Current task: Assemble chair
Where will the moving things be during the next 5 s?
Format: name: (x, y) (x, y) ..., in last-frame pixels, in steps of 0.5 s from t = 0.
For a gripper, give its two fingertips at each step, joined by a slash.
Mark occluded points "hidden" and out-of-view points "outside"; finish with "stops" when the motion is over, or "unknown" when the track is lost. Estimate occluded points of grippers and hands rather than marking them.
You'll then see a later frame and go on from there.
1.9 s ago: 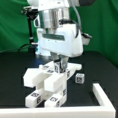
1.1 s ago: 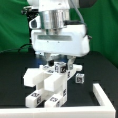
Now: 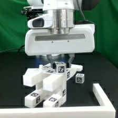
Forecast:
white toy chair: (51, 85) (52, 85) (54, 85) (54, 85) (54, 85) (55, 85) (56, 86) (57, 84) (59, 84) (57, 84) (56, 85)
white cube nut with markers: (61, 68) (62, 68) (64, 69) (64, 69) (65, 69) (66, 69) (66, 69) (65, 69) (62, 69) (59, 69) (56, 70)
gripper: (54, 69)/(67, 68) (56, 68)/(65, 69) (60, 68)/(65, 69) (57, 68)/(70, 70) (55, 69)/(76, 69) (58, 70)/(75, 68) (62, 69)/(71, 69) (62, 69)/(69, 70) (60, 69)/(65, 71) (55, 70)/(60, 72) (52, 69)/(63, 73)

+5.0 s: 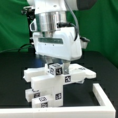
gripper: (52, 69)/(63, 73) (55, 63)/(67, 66) (59, 59)/(74, 62) (63, 54)/(81, 53) (72, 52)/(89, 53) (74, 52)/(91, 53) (79, 58)/(95, 59) (74, 67)/(89, 68) (72, 76)/(87, 78) (73, 77)/(85, 79) (76, 78)/(82, 79)

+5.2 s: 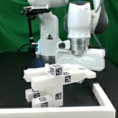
white cube nut with markers: (79, 78) (76, 51) (70, 46) (61, 50) (56, 52) (52, 53) (49, 57) (47, 60) (46, 62) stops
gripper: (76, 78)/(82, 79) (72, 52)/(79, 52) (65, 46)/(72, 45) (58, 50)/(65, 50) (53, 52)/(61, 52) (47, 51)/(56, 51) (43, 58)/(51, 58) (43, 59)/(51, 59) (41, 62)/(50, 62) (39, 62)/(52, 62) (36, 61)/(55, 62)

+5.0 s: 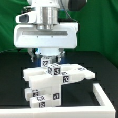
gripper: (36, 61)/(55, 62) (36, 60)/(55, 60) (41, 60)/(49, 60) (42, 60)/(47, 61) (43, 61)/(47, 62) (38, 63)/(57, 63) (36, 64)/(56, 62) (42, 63)/(50, 63) (43, 63)/(49, 64) (39, 63)/(52, 64) (35, 63)/(54, 62)

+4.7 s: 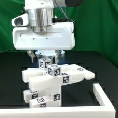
white toy chair: (54, 85) (54, 85) (54, 85) (54, 85) (53, 85) (53, 86) (53, 86) (53, 86) (53, 86) (50, 87) (50, 87)
white cube nut with markers: (54, 71) (54, 71) (54, 71) (55, 71) (55, 71) (54, 71) (54, 71) (54, 71) (54, 71) (50, 72) (49, 72)
white cube nut with markers: (45, 64) (45, 64) (46, 64) (44, 64) (43, 65) (43, 65) (44, 65) (43, 65) (41, 65) stops
gripper: (36, 62)/(54, 63) (34, 64)/(54, 62) (39, 65)/(52, 64) (42, 65)/(50, 65) (42, 65)/(48, 66) (34, 65)/(53, 65) (32, 66)/(52, 64) (37, 66)/(47, 65) (39, 65)/(46, 66) (40, 65)/(44, 67) (34, 67)/(49, 68)

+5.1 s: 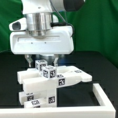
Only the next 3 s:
white toy chair: (50, 87) (50, 87) (50, 87) (49, 87) (49, 87) (46, 88) (44, 89)
white cube nut with markers: (49, 72) (49, 72) (49, 72) (49, 72) (48, 72) (42, 73) (40, 74)
gripper: (34, 67)/(52, 68) (31, 68)/(51, 66) (36, 67)/(45, 67) (37, 67)/(45, 68) (38, 67)/(42, 69) (40, 67)/(40, 69) (40, 66)/(41, 70)

